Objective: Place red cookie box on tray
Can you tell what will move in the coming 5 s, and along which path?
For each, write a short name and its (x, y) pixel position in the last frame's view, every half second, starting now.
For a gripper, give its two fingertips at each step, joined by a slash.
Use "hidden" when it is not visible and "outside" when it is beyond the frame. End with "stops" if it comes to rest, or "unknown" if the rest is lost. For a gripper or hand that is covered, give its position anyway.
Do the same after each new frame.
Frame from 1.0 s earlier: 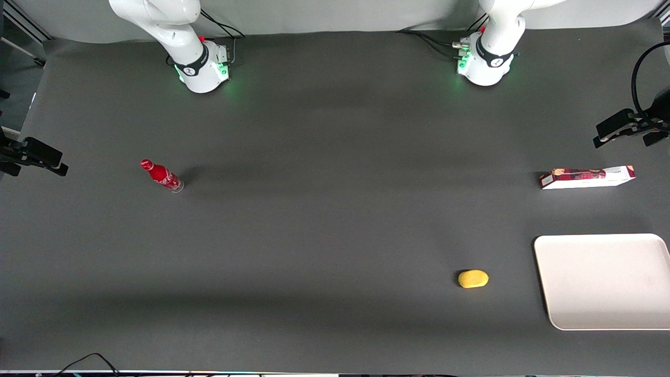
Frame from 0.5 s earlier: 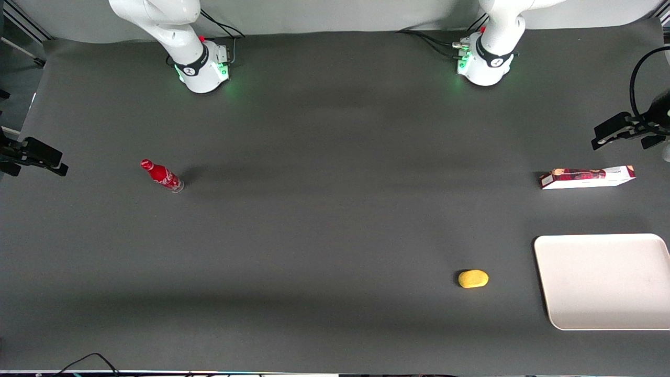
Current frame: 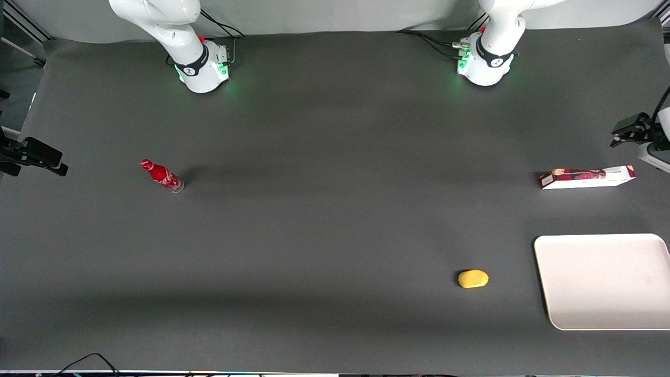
red cookie box: (588, 177) (588, 177) (588, 177) (588, 177) (588, 177) (588, 177) (588, 178) (587, 179) (586, 180) (586, 182) (631, 188)
right gripper: (612, 133)/(611, 146) (634, 145)/(661, 177) (617, 148)/(637, 178) (596, 152)/(612, 181) (584, 159)/(598, 187) (580, 168)/(591, 194) (579, 172)/(589, 196) (581, 174)/(589, 193) (583, 175)/(590, 189) (587, 178)/(593, 186) (627, 184)/(632, 191)

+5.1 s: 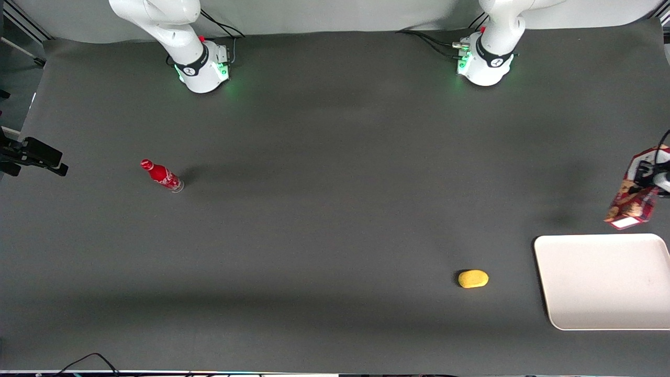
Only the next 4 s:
red cookie box: (638, 188) (669, 170) (667, 206) (664, 241) (658, 267) (658, 271) stops

